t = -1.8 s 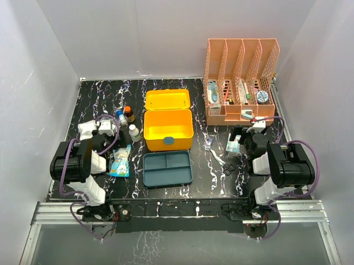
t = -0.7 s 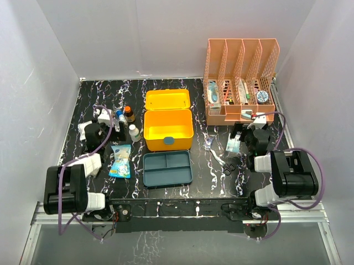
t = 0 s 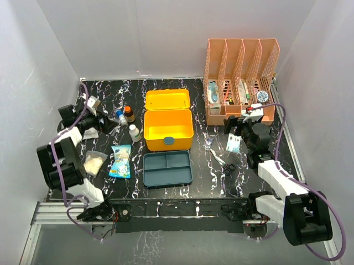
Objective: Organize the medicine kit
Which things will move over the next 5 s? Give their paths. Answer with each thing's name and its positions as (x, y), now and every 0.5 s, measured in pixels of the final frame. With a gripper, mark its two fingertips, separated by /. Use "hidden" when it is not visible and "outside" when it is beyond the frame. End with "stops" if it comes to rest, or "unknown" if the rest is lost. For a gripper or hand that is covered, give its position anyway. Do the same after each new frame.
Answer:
brown bottle with orange cap: (129, 114) (129, 114) (129, 114) (129, 114) (129, 114) (129, 114) (128, 113) (126, 106) (127, 82) (140, 95) (155, 110)
robot's left gripper: (107, 115)/(119, 123) (119, 120)/(124, 130) (125, 112)/(131, 123) (128, 109)/(134, 118) (130, 109)/(136, 115) (131, 111)/(136, 115) (131, 110)/(135, 114) (129, 105)/(133, 109) (128, 80)/(131, 87) (168, 112)/(168, 119) (168, 121)/(168, 128)

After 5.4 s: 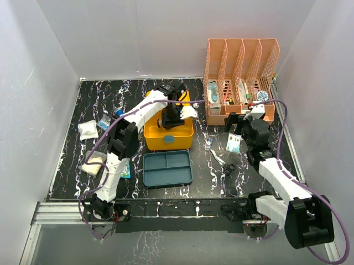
brown bottle with orange cap: (167, 123) (176, 129) stops
white medicine bottle: hidden hidden (134, 133) (134, 133) (134, 133) (134, 133) (134, 133) (134, 133) (134, 131) (132, 120) (137, 106)
robot's left gripper: (168, 123)/(168, 130) (170, 120)/(170, 132) (149, 93)/(157, 110) (126, 123)/(140, 133) (126, 123)/(140, 131) (130, 129)/(143, 136) (131, 126)/(144, 132) (134, 130)/(140, 132) (134, 129)/(140, 131) (132, 117)/(138, 120) (138, 98)/(143, 103)
robot's right gripper: (226, 118)/(246, 118) (226, 119)/(245, 119) (225, 121)/(245, 120) (214, 121)/(233, 119) (213, 121)/(233, 119) (212, 121)/(232, 119) (213, 118)/(233, 117) (214, 116)/(234, 115) stops

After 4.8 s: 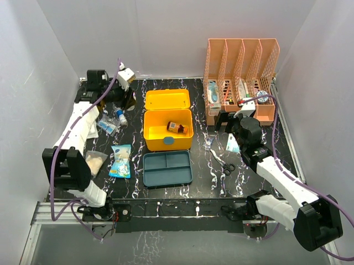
white medicine bottle: (129, 102) (148, 113) (154, 122) (157, 125) (162, 129) (173, 134) stops
robot's left gripper: (131, 97)/(137, 102) (151, 110)/(155, 117) (157, 120)/(160, 127) (159, 123)/(160, 130) (157, 127)/(158, 135) (159, 121)/(160, 132) (114, 69)/(129, 79) (111, 97)/(125, 96) (115, 105)/(128, 102) (116, 115)/(128, 111) (123, 118)/(125, 117)
robot's right gripper: (215, 116)/(235, 115) (218, 115)/(238, 114) (219, 118)/(240, 117) (222, 120)/(243, 120) (225, 120)/(246, 120) (225, 121)/(246, 121) (225, 121)/(247, 121) (221, 120)/(242, 119) (181, 120)/(202, 114) (168, 117)/(190, 110) (174, 117)/(196, 111)

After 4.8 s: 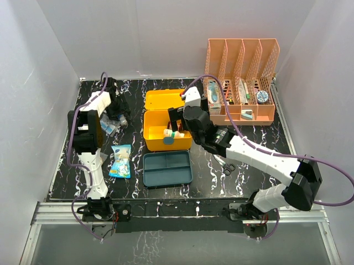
blue and white bandage roll: (121, 117) (122, 114) (156, 92) (169, 112) (167, 119) (161, 129) hidden hidden hidden hidden hidden
robot's left gripper: (119, 120)/(129, 116) (124, 116)/(125, 116) (154, 94)/(155, 94) (175, 111)/(177, 111) (165, 121)/(166, 121) (160, 131)/(160, 133) (155, 133)/(156, 135) (155, 128)/(157, 140) (137, 106)/(144, 115) (120, 145)/(129, 151) (117, 151)/(128, 152)
robot's right gripper: (173, 117)/(195, 110) (176, 119)/(197, 112) (191, 109)/(215, 106) (206, 104)/(230, 105) (207, 108)/(231, 109) (207, 108)/(231, 109) (208, 109)/(232, 110) (208, 110)/(232, 111) (207, 111)/(231, 111) (204, 111)/(228, 111) (207, 111)/(230, 112)

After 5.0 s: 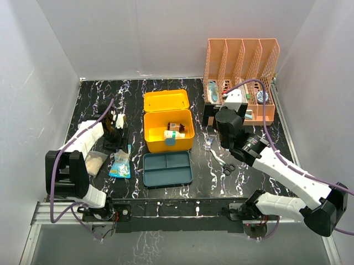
blue cotton swab packet: (120, 161) (120, 163) (119, 160) (126, 105) (162, 109) (181, 118) (181, 123) (181, 130) stops
robot's left gripper: (117, 152)/(127, 152) (117, 157)/(126, 157) (120, 154)/(121, 154) (124, 94)/(125, 94) (162, 96)/(163, 96) (181, 109)/(181, 108) (179, 116)/(180, 116) (179, 126)/(180, 126) (178, 127)/(185, 126) (173, 116)/(181, 116) (85, 73)/(98, 67)
robot's right gripper: (207, 111)/(231, 112) (208, 113)/(232, 114) (211, 114)/(235, 114) (208, 112)/(231, 113) (209, 110)/(233, 111) (216, 108)/(240, 111) (219, 112)/(243, 114) (222, 111)/(246, 114) (224, 112)/(248, 115) (222, 114)/(247, 117) (215, 113)/(239, 115)

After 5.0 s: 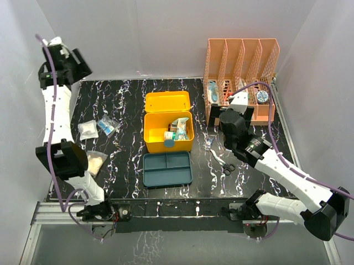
clear bag of blue wipes: (109, 125) (109, 125) (109, 125) (118, 119) (139, 109) (151, 112) (155, 119) (156, 129) (155, 135) stops
robot's left gripper: (79, 76)/(92, 69) (97, 122)/(106, 114) (106, 126)/(110, 122) (109, 114)/(110, 114) (140, 89)/(141, 89) (153, 114)/(153, 115) (153, 122)/(153, 122) (156, 126)/(159, 126) (150, 121)/(159, 121) (77, 105)/(88, 102) (75, 130)/(85, 126)
robot's right gripper: (215, 113)/(238, 115) (214, 114)/(238, 116) (214, 114)/(238, 116) (209, 118)/(231, 118) (207, 117)/(229, 117) (208, 116)/(231, 116) (208, 116)/(231, 116) (209, 116)/(232, 116) (209, 116)/(231, 117) (206, 117)/(229, 117) (199, 113)/(221, 112)

